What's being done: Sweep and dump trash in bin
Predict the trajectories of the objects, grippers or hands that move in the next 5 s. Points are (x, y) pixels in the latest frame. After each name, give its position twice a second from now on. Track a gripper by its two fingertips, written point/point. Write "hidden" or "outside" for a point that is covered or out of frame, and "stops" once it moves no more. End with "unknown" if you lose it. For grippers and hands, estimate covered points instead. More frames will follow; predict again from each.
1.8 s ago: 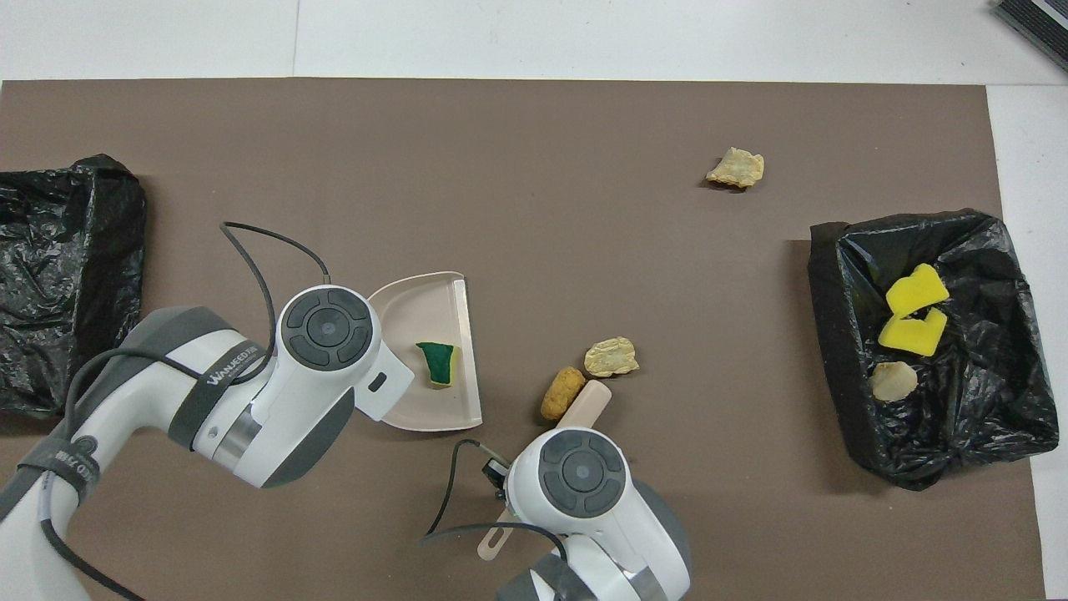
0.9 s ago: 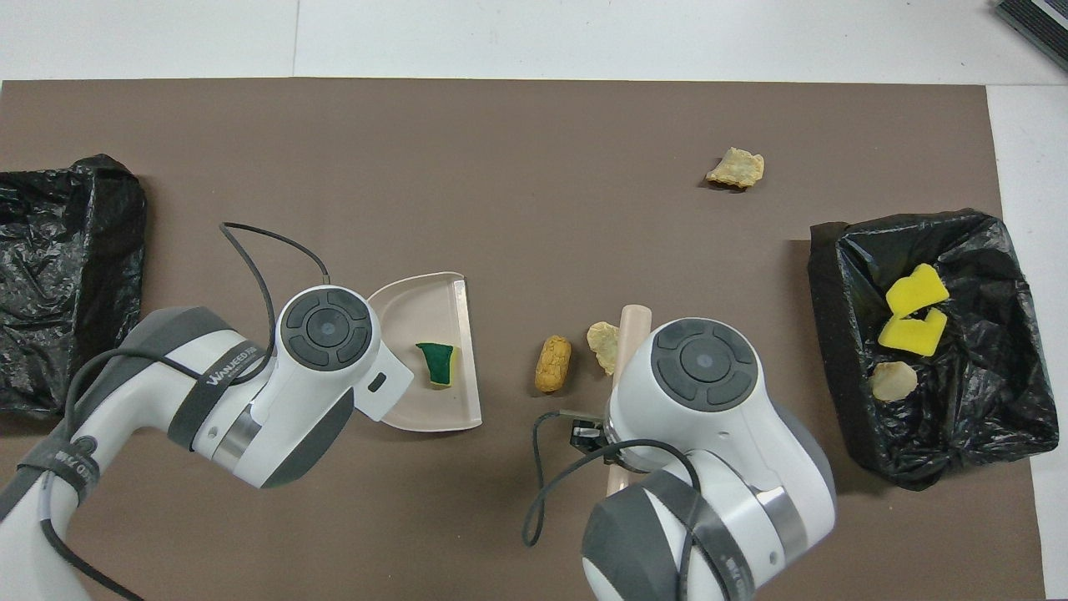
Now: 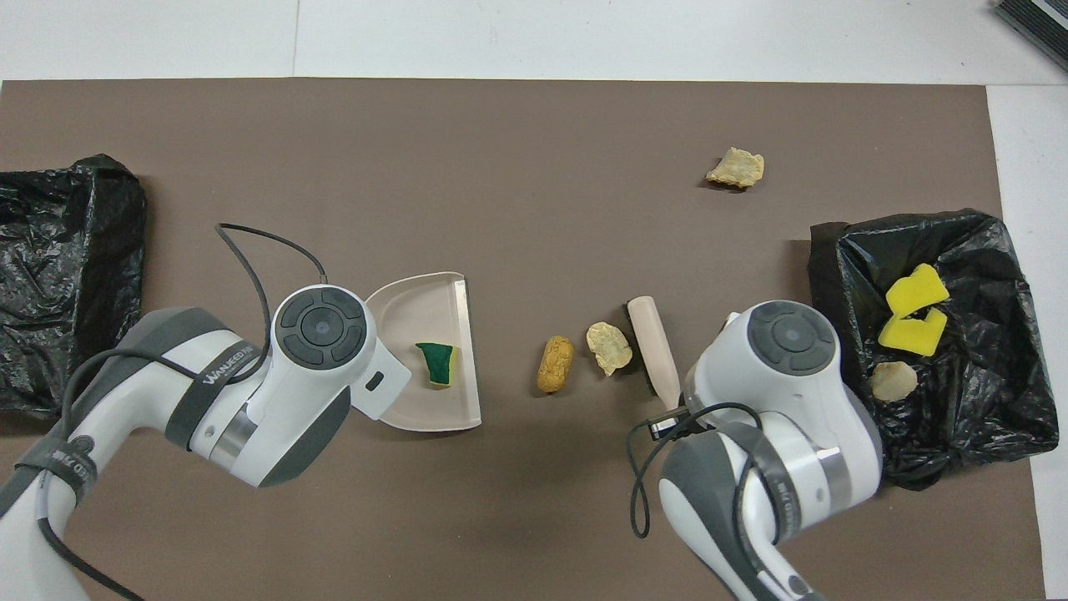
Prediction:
beige dustpan: (407, 354) (407, 354) (404, 354) (402, 354) (401, 347) (405, 311) (411, 309) (411, 314) stops
beige hand brush: (674, 396) (554, 419) (495, 425) (489, 420) (616, 381) (746, 305) (780, 226) (702, 230) (617, 266) (586, 283) (562, 302)
green and yellow sponge piece: (436, 362) (436, 362) (407, 360) (389, 359) (387, 352) hidden hidden hidden hidden hidden hidden
brown oblong nugget: (554, 364) (480, 389) (435, 401) (409, 407) (410, 400) (422, 360) (427, 357) (426, 362) (423, 368) stops
pale oval food scrap: (609, 347) (509, 364) (454, 364) (424, 362) (424, 355) (429, 317) (432, 314) (431, 319) (428, 323) stops
pale angular food scrap: (736, 169) (736, 169) (736, 169) (736, 169) (736, 169) (736, 169) (733, 169) (673, 177) (574, 224) (521, 249) (497, 259)
robot's left gripper: (335, 371)/(333, 350) (334, 371)/(332, 350) (332, 372)/(330, 350) (331, 371)/(329, 350) (331, 365)/(328, 344) (339, 338)/(332, 318) (345, 337)/(338, 317) (344, 342)/(338, 322) (342, 346)/(336, 326) stops
robot's right gripper: (690, 427)/(674, 432) (569, 451)/(553, 454) (461, 462)/(444, 462) (492, 458)/(476, 458) (628, 419)/(610, 418) (763, 345)/(745, 346) (800, 248)/(783, 252) (726, 251)/(710, 256) (610, 308)/(595, 313) (629, 297)/(614, 303) (587, 322)/(573, 328)

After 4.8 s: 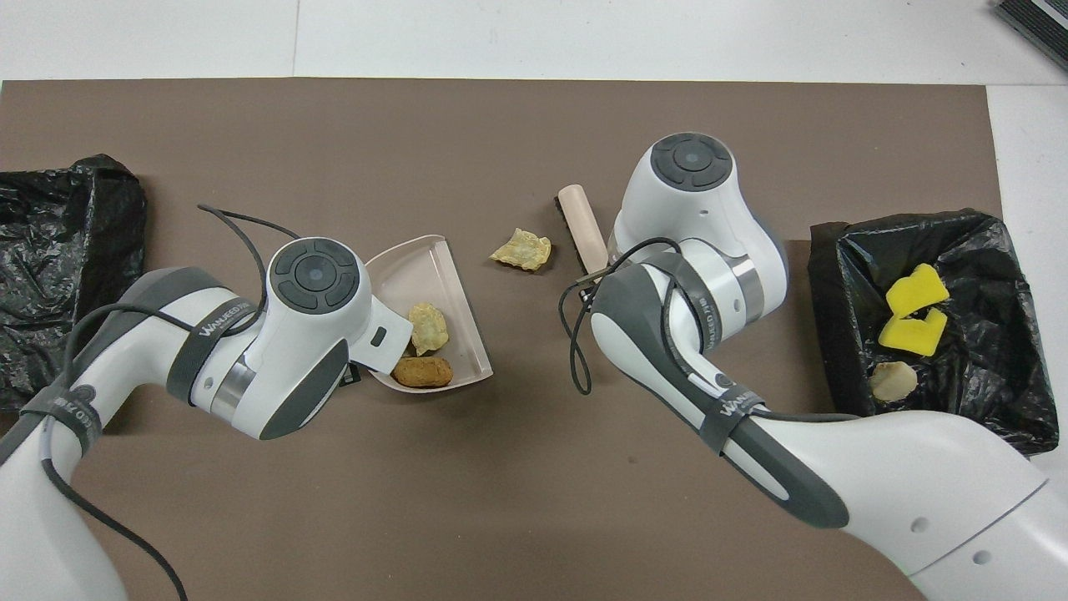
beige dustpan: (409, 321) (409, 321) (397, 323) (375, 325) (248, 324) (32, 328) (0, 310) (0, 307) hidden hidden (78, 280)
beige hand brush: (604, 280) (492, 343) (509, 344) (541, 339) (606, 324) hidden (482, 485) (481, 496) hidden hidden (482, 496)
green and yellow sponge piece: hidden hidden hidden (344, 355) (213, 352) (0, 372) hidden hidden hidden hidden hidden
brown oblong nugget: (422, 372) (419, 374) (404, 377) (378, 379) (252, 382) (45, 397) hidden hidden (24, 365) (43, 359) (43, 359)
pale oval food scrap: (427, 327) (424, 329) (405, 337) (377, 344) (249, 345) (35, 359) hidden hidden hidden (5, 364) (5, 364)
pale angular food scrap: (522, 250) (434, 281) (410, 290) (384, 295) (262, 290) (37, 296) hidden hidden (18, 272) (35, 277) hidden
robot's left gripper: (339, 351)/(333, 332) (339, 353)/(332, 333) (334, 350)/(330, 329) (306, 339)/(305, 318) (178, 338)/(178, 314) outside outside outside outside outside outside
robot's right gripper: (626, 306)/(611, 312) (521, 365)/(507, 371) (491, 396)/(476, 402) (557, 370)/(541, 375) (636, 364)/(618, 367) (569, 440)/(550, 443) (498, 521)/(480, 523) (495, 535)/(478, 536) (501, 533)/(449, 536) (583, 450)/(508, 459) (712, 347)/(635, 366)

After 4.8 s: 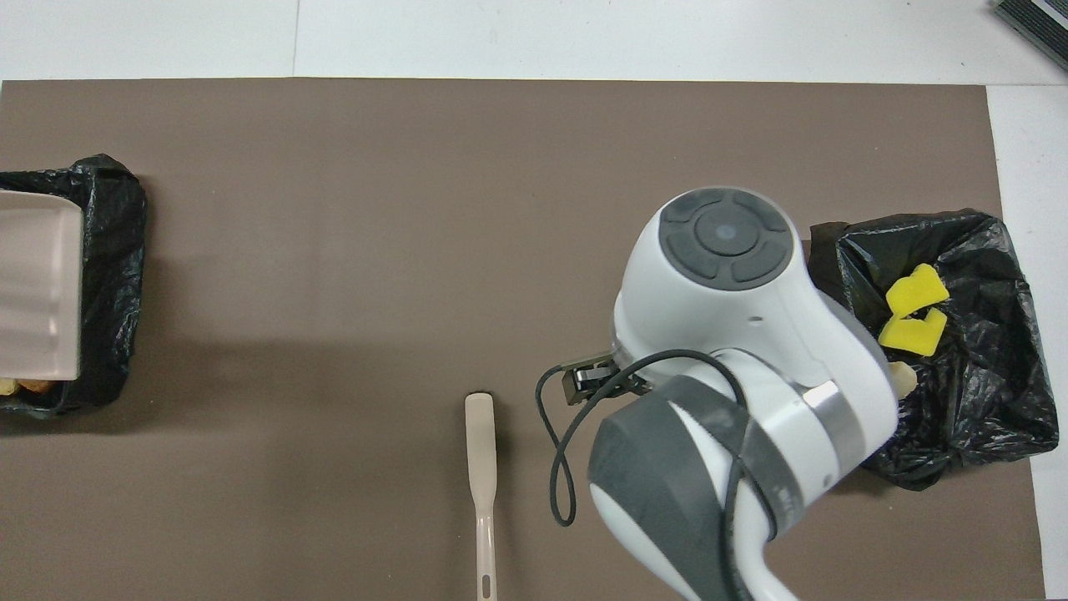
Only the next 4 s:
beige dustpan: (5, 285) (186, 272) (352, 281) (441, 253) (470, 236) (476, 244) stops
robot's left gripper: outside (73, 306)/(63, 281) (304, 331)/(285, 317) (407, 306)/(384, 298) (470, 285)/(448, 285) (486, 283)/(448, 281) (418, 259)/(348, 261) (224, 307)/(135, 307) (63, 314)/outside
robot's right gripper: (666, 382)/(590, 399) (783, 310)/(709, 331) (819, 284)/(744, 301) (908, 250)/(829, 255) (1035, 277)/(945, 269) (1028, 302)/(941, 292) (1010, 302)/(922, 295) (994, 287)/(905, 286) (997, 286)/(907, 284)

